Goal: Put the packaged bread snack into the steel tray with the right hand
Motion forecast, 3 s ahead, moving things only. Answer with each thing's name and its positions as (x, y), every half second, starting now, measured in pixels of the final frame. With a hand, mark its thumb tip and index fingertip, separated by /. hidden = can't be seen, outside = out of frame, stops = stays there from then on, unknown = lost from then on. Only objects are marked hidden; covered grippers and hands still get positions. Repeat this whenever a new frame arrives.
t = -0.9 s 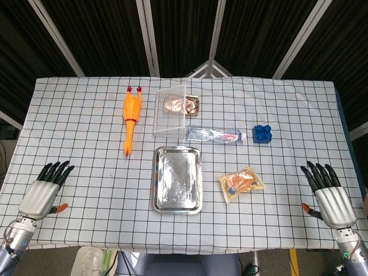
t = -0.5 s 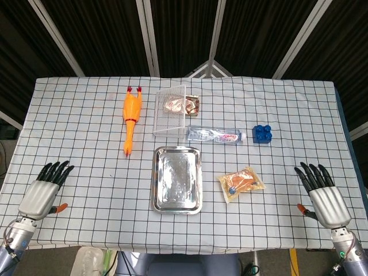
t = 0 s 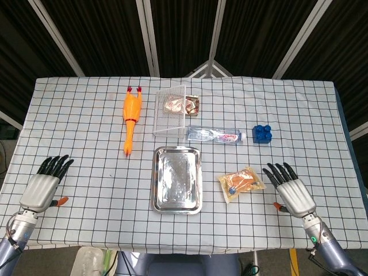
packaged bread snack: (241, 183) (241, 183) (241, 185) (238, 188) (205, 185) (182, 182) (177, 183)
left hand: (68, 198)/(74, 160) (66, 197)/(71, 158) (63, 196)/(66, 156) (62, 195)/(64, 156) (62, 194)/(65, 155) (62, 194)/(64, 155) (62, 197)/(66, 157)
right hand: (274, 204)/(263, 168) (254, 201)/(239, 168) (245, 195)/(234, 174) (237, 194)/(229, 178) (203, 190)/(196, 175) (180, 186)/(171, 169) (179, 194)/(167, 166)

